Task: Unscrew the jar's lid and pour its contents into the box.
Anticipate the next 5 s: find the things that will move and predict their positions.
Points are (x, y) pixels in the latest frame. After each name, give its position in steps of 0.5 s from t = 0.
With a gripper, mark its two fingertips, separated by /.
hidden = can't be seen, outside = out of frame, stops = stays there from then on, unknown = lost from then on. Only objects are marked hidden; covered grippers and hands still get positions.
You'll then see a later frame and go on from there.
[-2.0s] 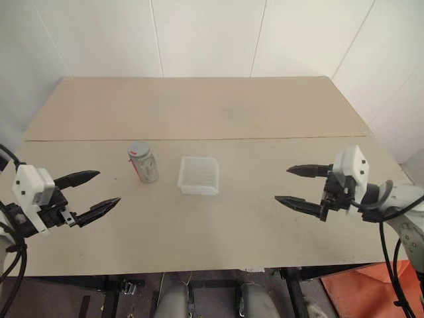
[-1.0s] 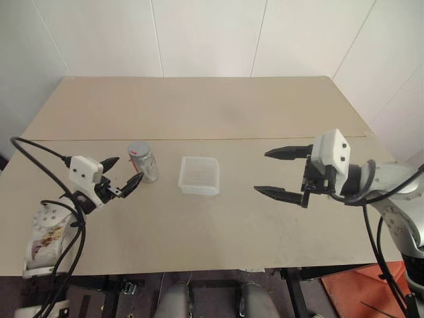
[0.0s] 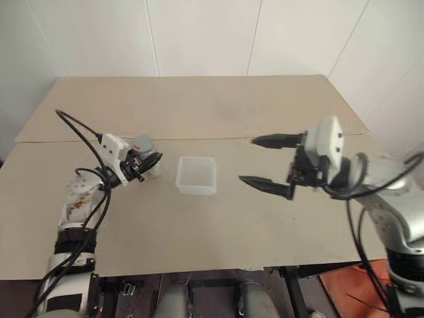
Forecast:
jar with red stripe: (147, 159) (182, 160) (189, 159) (192, 174) (182, 171) (187, 160) (180, 160) (175, 158) (185, 158) (186, 157) (182, 158)
gray lid with red mark: (142, 144) (178, 140) (185, 140) (188, 157) (176, 152) (185, 142) (177, 140) (171, 138) (182, 139) (184, 138) (178, 139)
left gripper: (141, 146)/(163, 154) (192, 146)/(196, 164) (204, 145)/(203, 164) (209, 161)/(207, 185) (202, 160)/(197, 181) (201, 146)/(201, 166) (193, 146)/(195, 164) (189, 144)/(190, 162) (199, 145)/(198, 164) (200, 144)/(200, 162) (196, 144)/(196, 163)
right gripper: (251, 141)/(238, 177) (188, 117)/(173, 152) (185, 123)/(170, 152) (174, 145)/(182, 174) (187, 132)/(201, 169) (185, 126)/(170, 158) (182, 123)/(165, 151) (185, 119)/(170, 149) (182, 115)/(167, 148) (180, 116)/(161, 142) (182, 117)/(164, 146)

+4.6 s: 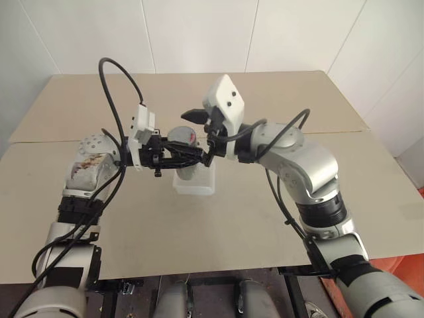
jar with red stripe: (184, 157) (181, 159) (178, 160) (178, 161) (175, 159) (172, 159) (173, 160) (175, 162) (174, 163) (174, 164) (162, 146)
gray lid with red mark: (182, 138) (178, 139) (174, 140) (174, 140) (171, 139) (168, 139) (170, 141) (171, 142) (170, 143) (209, 111) (241, 164)
left gripper: (198, 143)/(198, 162) (195, 145)/(195, 163) (193, 146)/(192, 165) (193, 147)/(192, 166) (190, 146)/(190, 164) (188, 146)/(189, 163) (190, 147)/(190, 165) (190, 149)/(191, 167) (189, 150)/(190, 168) (189, 154)/(191, 171) (166, 135)/(178, 151)
right gripper: (180, 117)/(161, 143) (183, 117)/(165, 147) (186, 117)/(169, 150) (173, 118)/(154, 148) (183, 120)/(165, 149) (198, 118)/(181, 147) (195, 116)/(178, 146) (175, 124)/(159, 154) (168, 131)/(155, 154) (203, 101)/(192, 120) (246, 154)/(232, 170)

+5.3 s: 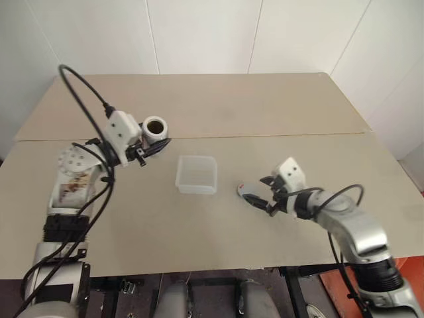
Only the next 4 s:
jar with red stripe: (156, 135) (179, 131) (188, 121) (162, 113) (161, 131) (186, 123) (187, 119) (154, 120) (154, 158)
left gripper: (151, 123)/(171, 138) (183, 129)/(195, 134) (197, 125)/(203, 119) (155, 106)/(172, 114) (156, 125)/(174, 131) (195, 127)/(204, 122) (193, 121)/(203, 121) (147, 112)/(166, 119) (148, 147)/(168, 153)
right gripper: (259, 180)/(242, 195) (241, 162)/(229, 184) (231, 153)/(221, 178) (233, 149)/(222, 175) (234, 149)/(221, 173) (236, 146)/(224, 171) (237, 143)/(224, 168) (238, 141)/(224, 165) (242, 143)/(227, 166)

